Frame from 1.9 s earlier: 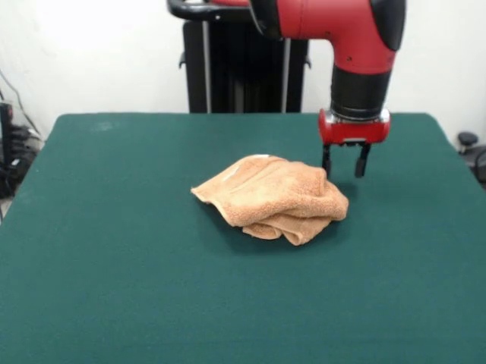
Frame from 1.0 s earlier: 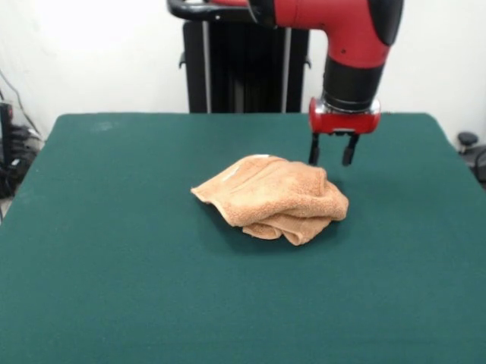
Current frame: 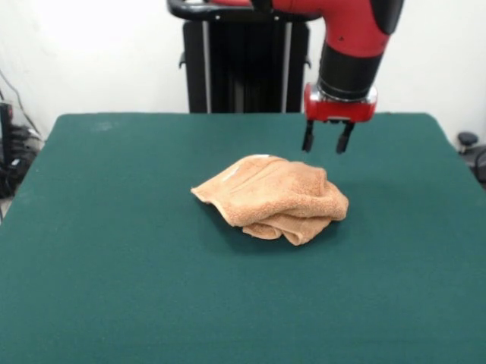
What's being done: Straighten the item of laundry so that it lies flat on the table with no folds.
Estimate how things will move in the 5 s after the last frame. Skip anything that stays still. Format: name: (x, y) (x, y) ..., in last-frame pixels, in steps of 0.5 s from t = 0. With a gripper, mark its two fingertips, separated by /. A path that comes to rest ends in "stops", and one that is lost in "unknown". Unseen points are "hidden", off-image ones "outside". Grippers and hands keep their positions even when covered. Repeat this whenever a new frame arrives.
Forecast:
orange towel: (274, 196) (274, 196) (274, 196) (274, 196) (271, 200) (269, 204) stops
gripper: (338, 151)/(313, 150) (344, 138)/(318, 137) (341, 139)/(315, 137) (337, 153)/(311, 151) (326, 182)/(300, 179) (325, 185)/(299, 183) stops

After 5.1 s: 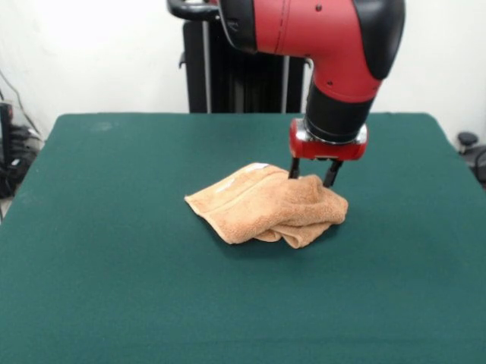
orange towel: (269, 204) (271, 202) (271, 202) (278, 198) (296, 179) (304, 144) (306, 100) (285, 58) (275, 55) (260, 67) (248, 111)
gripper: (325, 186)/(299, 184) (310, 185)/(308, 185) (310, 185)/(308, 185) (313, 173)/(311, 173) (317, 141)/(315, 141) (317, 106)/(316, 106) (316, 56)/(314, 56) (294, 8)/(292, 7) outside (271, 15)/(269, 14) (256, 65)/(254, 64)

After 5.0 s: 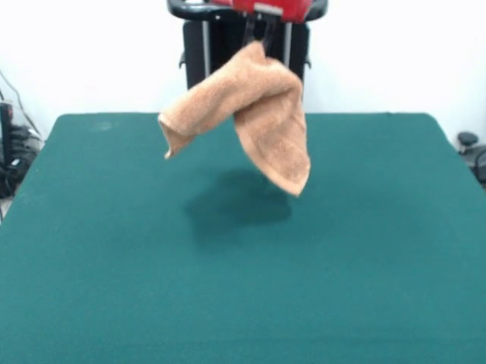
orange towel: (248, 111) (248, 167) (240, 175) (241, 177) stops
gripper: (256, 65)/(254, 64) (254, 124)/(252, 124) (250, 155)/(248, 155) (245, 170)/(244, 170) stops

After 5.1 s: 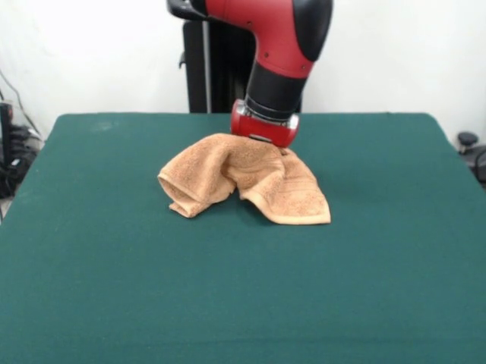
orange towel: (244, 178) (244, 178) (244, 178) (244, 178) (244, 178) (247, 177) (254, 175) (267, 175) (282, 173) (280, 168) (284, 169)
gripper: (247, 172)/(245, 172) (246, 172)/(245, 172) (246, 172)/(245, 172) (246, 173)/(245, 172) (246, 172)/(245, 172) (248, 171)/(247, 170) (257, 167)/(255, 167) (270, 163)/(269, 163) (287, 147)/(285, 147) (282, 133)/(280, 132) (286, 137)/(285, 137)

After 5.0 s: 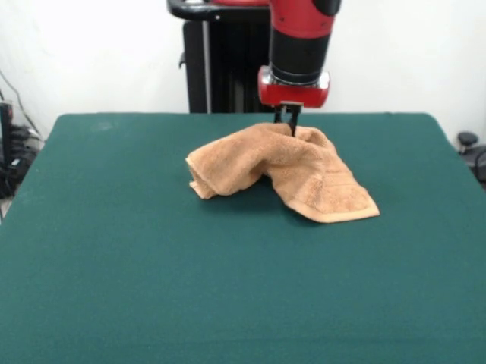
gripper: (286, 137)/(285, 137) (287, 160)/(285, 159) stops

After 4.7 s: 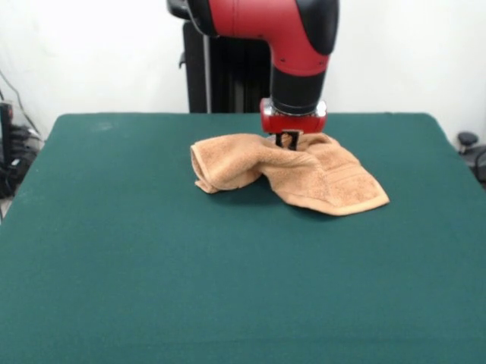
gripper: (287, 160)/(286, 160) (287, 160)/(286, 159) (296, 159)/(274, 159) (297, 160)/(274, 159) (296, 157)/(273, 156) (293, 145)/(268, 143) (285, 124)/(259, 122) (281, 117)/(254, 115) (280, 123)/(254, 121) (291, 139)/(265, 138) (312, 162)/(287, 162)

